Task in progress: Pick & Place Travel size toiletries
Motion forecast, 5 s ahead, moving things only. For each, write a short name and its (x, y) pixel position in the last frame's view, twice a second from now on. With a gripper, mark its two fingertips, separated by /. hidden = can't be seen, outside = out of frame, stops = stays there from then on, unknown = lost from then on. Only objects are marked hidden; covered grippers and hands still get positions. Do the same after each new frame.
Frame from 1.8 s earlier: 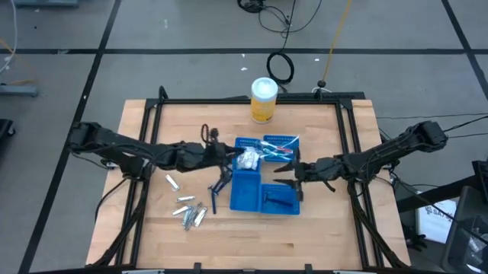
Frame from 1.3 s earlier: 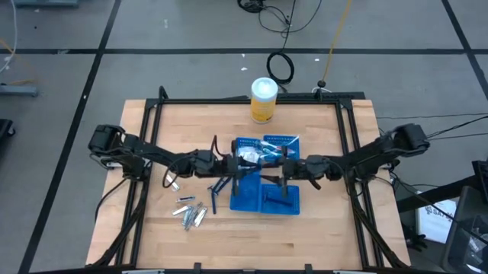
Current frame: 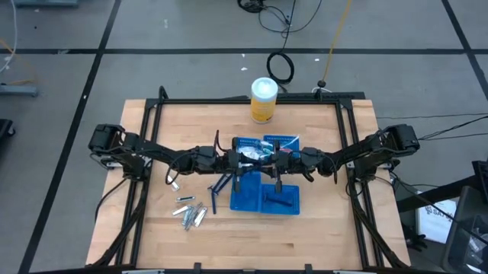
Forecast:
dark blue disposable razor: (260, 163) (258, 164) (274, 191) (284, 200) (282, 201) stops
robot's left gripper: (262, 164)/(262, 166) (260, 157)/(261, 162) (256, 151)/(259, 164) (251, 147)/(255, 159) (250, 147)/(255, 159) (251, 147)/(255, 159) (236, 153)/(240, 165) (218, 166)/(224, 176) (216, 170)/(223, 178) (210, 173)/(216, 182) (206, 176)/(211, 185)
robot's right gripper: (253, 166)/(253, 165) (255, 175)/(255, 174) (272, 193)/(271, 192) (284, 203)/(283, 201) (284, 204)/(283, 200) stops

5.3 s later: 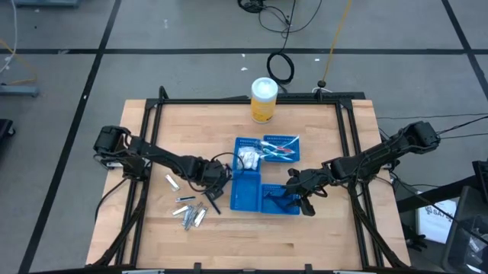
dark blue disposable razor: hidden hidden (228, 163) (247, 162) (256, 164) (265, 166) (265, 166) (265, 166) (267, 170) (280, 184) (289, 194)
robot's left gripper: (207, 178)/(211, 184) (195, 170)/(195, 170) (226, 165)/(226, 166) (245, 167)/(245, 167) (262, 171)/(262, 171) (262, 168)/(262, 169) (262, 167)/(262, 168) (262, 168)/(262, 169) (261, 165)/(261, 173) (260, 169)/(259, 181) (259, 168)/(259, 181)
robot's right gripper: (285, 205)/(283, 197) (285, 205)/(283, 197) (281, 198)/(280, 190) (261, 172)/(261, 163) (257, 170)/(258, 161) (258, 170)/(259, 161) (261, 170)/(261, 161) (261, 169)/(261, 168) (262, 170)/(262, 170) (279, 196)/(279, 195) (288, 203)/(288, 200)

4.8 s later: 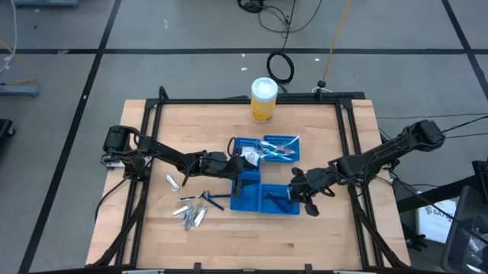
dark blue disposable razor: (212, 202) (212, 202) (212, 202) (212, 202) (212, 202) (212, 202) (212, 202) (212, 202) (215, 198) (233, 185) (250, 172)
robot's left gripper: (259, 169)/(259, 181) (259, 168)/(259, 181) (259, 167)/(259, 179) (259, 166)/(259, 179) (259, 167)/(259, 179) (225, 185)/(224, 197) (223, 188)/(223, 200) (218, 192)/(218, 201) (208, 194)/(208, 195) (216, 177)/(216, 178) (255, 166)/(255, 167)
robot's right gripper: (287, 201)/(286, 200) (288, 203)/(287, 200) (289, 206)/(287, 197) (290, 208)/(288, 199) (288, 203)/(286, 195) (288, 202)/(286, 195) (288, 203)/(286, 195) (288, 202)/(286, 195) (288, 202)/(286, 195) (287, 201)/(285, 194) (270, 178)/(270, 169)

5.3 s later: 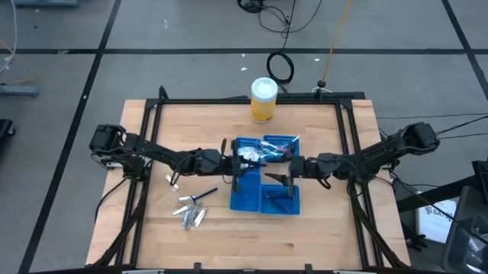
dark blue disposable razor: (261, 164) (261, 164) (261, 164) (262, 165) (268, 173) (278, 187) (278, 193) (276, 196) stops
robot's left gripper: (260, 165)/(260, 166) (261, 167)/(261, 168) (261, 164)/(261, 166) (260, 159)/(261, 164) (257, 159)/(259, 174) (250, 162)/(253, 176) (247, 164)/(251, 176) (247, 164)/(251, 176) (213, 184)/(216, 195) (214, 182)/(217, 192) (238, 184)/(239, 196)
robot's right gripper: (265, 172)/(266, 162) (259, 168)/(260, 157) (259, 165)/(259, 164) (259, 165)/(259, 164) (263, 172)/(263, 171) (283, 197)/(283, 195) (285, 202)/(285, 197) (285, 204)/(282, 193) stops

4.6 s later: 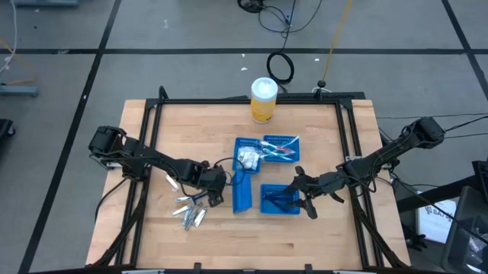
dark blue disposable razor: (204, 195) (204, 195) (204, 195) (204, 195) hidden hidden hidden hidden (238, 180) (254, 185) (263, 188)
robot's left gripper: (218, 181)/(222, 191) (241, 184)/(242, 196) (247, 187)/(246, 200) (239, 195)/(238, 207) (204, 187)/(207, 198) (199, 187)/(203, 198) (201, 192)/(203, 199) (204, 187)/(204, 187) (235, 179)/(235, 179) (258, 187)/(258, 187) (264, 190)/(264, 191)
robot's right gripper: (285, 204)/(283, 193) (285, 204)/(283, 193) (285, 204)/(283, 193) (285, 204)/(283, 193) (285, 204)/(283, 193) (285, 204)/(283, 193) (285, 204)/(283, 193) (285, 204)/(283, 193) (278, 191)/(278, 180) (267, 192)/(267, 180) (263, 191)/(262, 179)

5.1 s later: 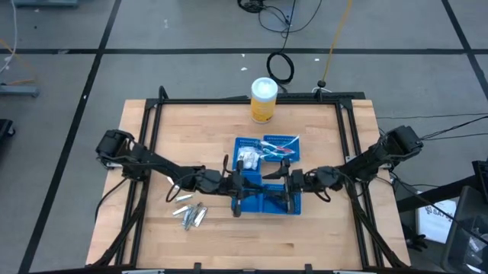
dark blue disposable razor: (264, 188) (265, 186) (267, 186) (277, 193) (280, 198) stops
robot's left gripper: (265, 190)/(265, 190) (265, 186)/(265, 186) (259, 175)/(261, 185) (242, 164)/(246, 177) (241, 163)/(246, 175) (241, 163)/(245, 175) (203, 180)/(211, 187) (171, 186)/(183, 185) (165, 184)/(176, 181) (172, 175)/(182, 175) (181, 175)/(183, 175)
robot's right gripper: (263, 191)/(262, 179) (261, 185)/(261, 184) (263, 185)/(263, 184) (280, 195)/(280, 194) (283, 202)/(283, 197) (280, 205)/(278, 194) (277, 202)/(273, 189) (275, 178)/(274, 165) stops

